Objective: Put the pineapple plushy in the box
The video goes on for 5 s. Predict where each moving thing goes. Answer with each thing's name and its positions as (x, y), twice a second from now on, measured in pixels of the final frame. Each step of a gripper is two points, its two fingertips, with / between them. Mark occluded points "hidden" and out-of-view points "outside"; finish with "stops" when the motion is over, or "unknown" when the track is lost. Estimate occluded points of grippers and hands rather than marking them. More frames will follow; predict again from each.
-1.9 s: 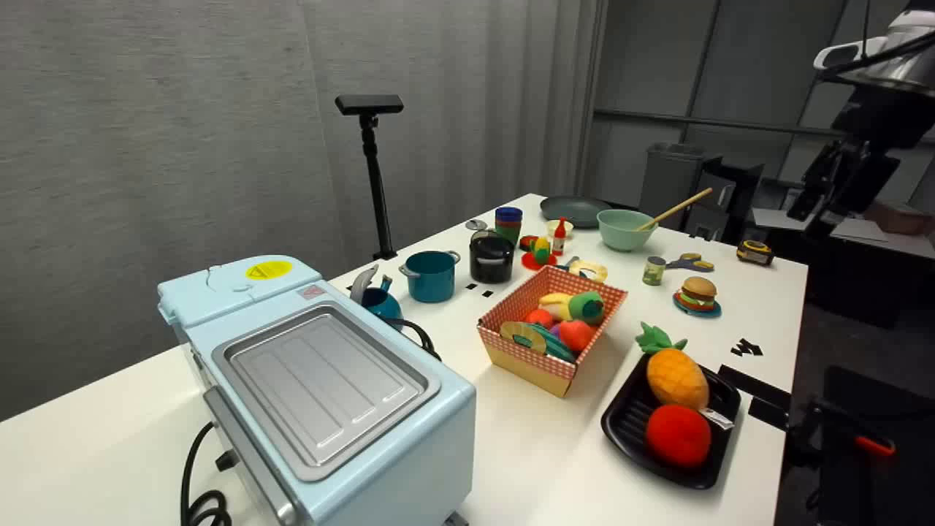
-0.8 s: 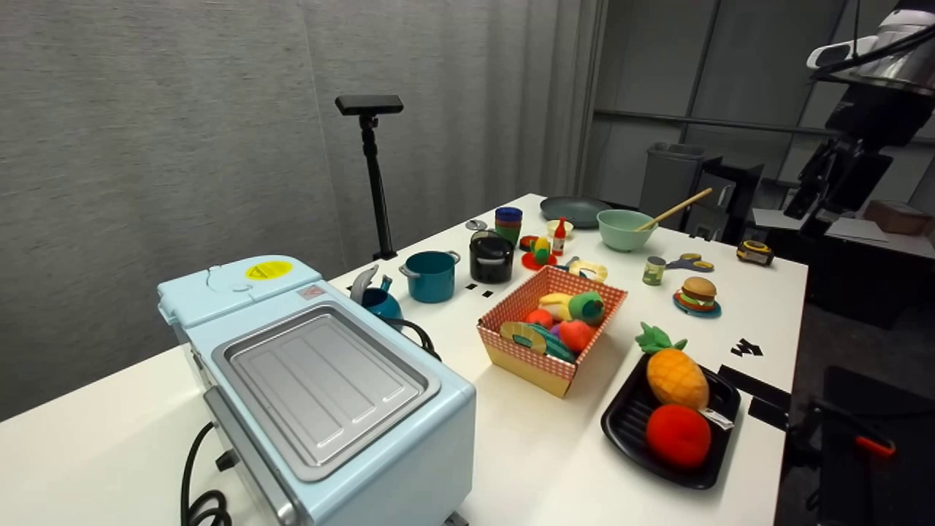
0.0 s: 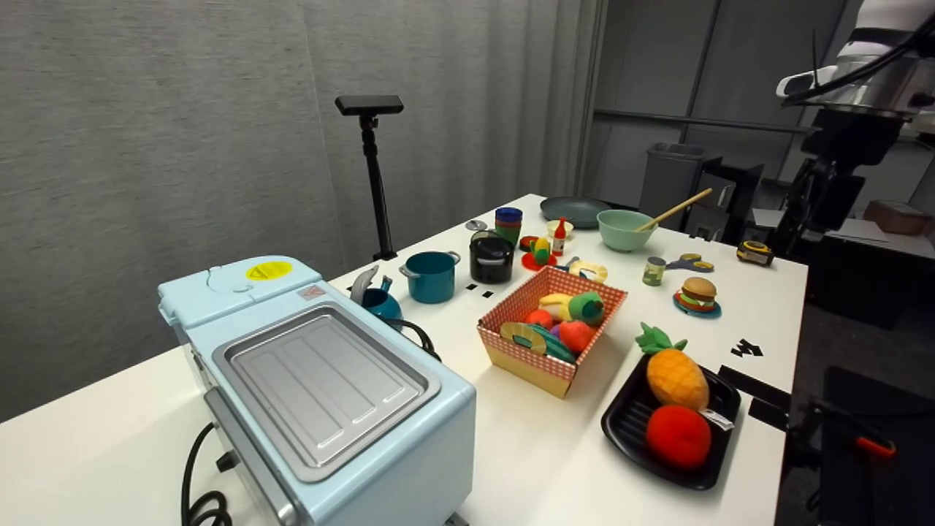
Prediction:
pineapple plushy: (673, 371) (673, 371) (673, 371) (673, 371) (673, 371) (673, 371) (673, 371) (673, 371) (676, 372) (686, 375) (678, 352)
black robot gripper: (777, 256)/(808, 240) (789, 265)/(781, 251) (757, 285)/(749, 259) (746, 291)/(743, 264) (723, 309)/(724, 284) (702, 328)/(712, 306) (688, 346)/(715, 327) (673, 361)/(710, 346) (664, 371)/(701, 359) (677, 377)/(700, 365) (671, 355)/(685, 344)

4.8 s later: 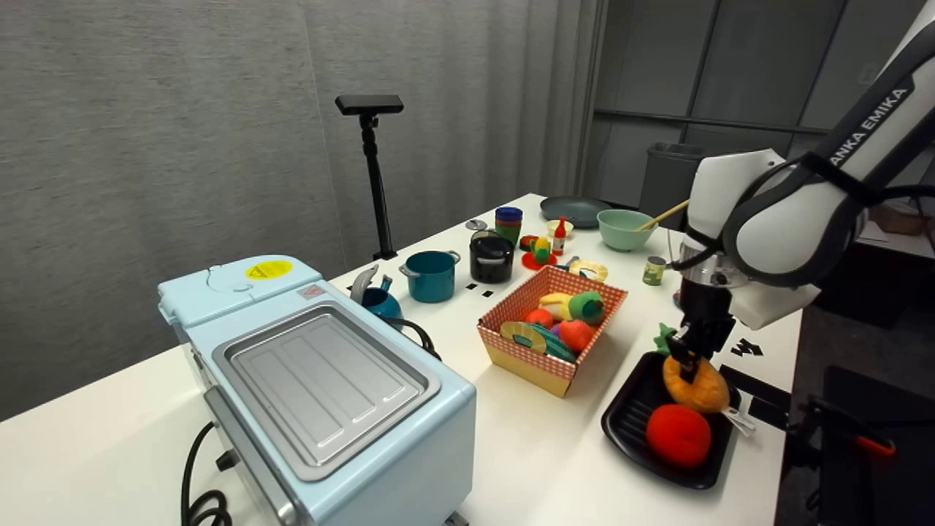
pineapple plushy: (692, 377) (656, 313) (619, 250) (588, 206) (574, 245) (549, 289) (539, 295) stops
black robot gripper: (685, 380)/(700, 368) (651, 318)/(662, 307) (616, 257)/(625, 245) (586, 215)/(592, 203) (573, 250)/(578, 237) (559, 277)/(565, 264) (560, 287)/(567, 270) (563, 300)/(572, 279) (562, 310)/(572, 286) stops

